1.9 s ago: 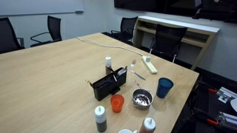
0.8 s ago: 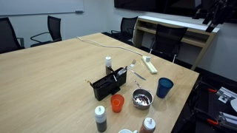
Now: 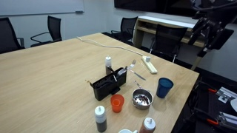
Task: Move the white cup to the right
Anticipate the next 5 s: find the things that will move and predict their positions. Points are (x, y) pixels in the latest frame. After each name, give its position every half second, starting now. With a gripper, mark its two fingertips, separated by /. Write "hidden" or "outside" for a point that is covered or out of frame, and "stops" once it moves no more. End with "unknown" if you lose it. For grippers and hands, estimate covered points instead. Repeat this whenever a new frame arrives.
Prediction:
black two-finger gripper: (190, 44)/(200, 56) (165, 64)/(178, 83) (163, 66)/(175, 85) (156, 92)/(173, 130) (142, 108)/(158, 132) (129, 117)/(142, 132) (121, 113)/(132, 132) (119, 116)/(128, 132) (123, 126)/(130, 132) (124, 130)/(128, 132) (123, 131)/(126, 132)

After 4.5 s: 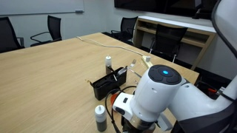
white cup: hidden hidden hidden (120, 131) (118, 112) (127, 76) (141, 53) (152, 50) (158, 55) (164, 61) (168, 67)
black two-finger gripper: (124, 131)/(128, 132) (123, 131)/(125, 132) (121, 132)/(123, 132) (121, 127)/(121, 130) (122, 102)/(122, 105) (129, 67)/(128, 71) (143, 48)/(142, 51) (155, 46)/(153, 48) (161, 51)/(160, 53) (167, 58)/(166, 60) (171, 64)/(170, 66)

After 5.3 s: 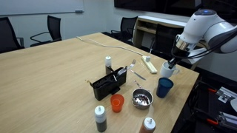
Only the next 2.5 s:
white cup: (168, 70) (169, 74) (169, 78) (169, 80) stops
black two-finger gripper: (171, 66)/(170, 69) (172, 70)/(171, 72) (171, 74)/(171, 77) (169, 71)/(172, 74) (167, 66)/(173, 69) (164, 62)/(174, 65)

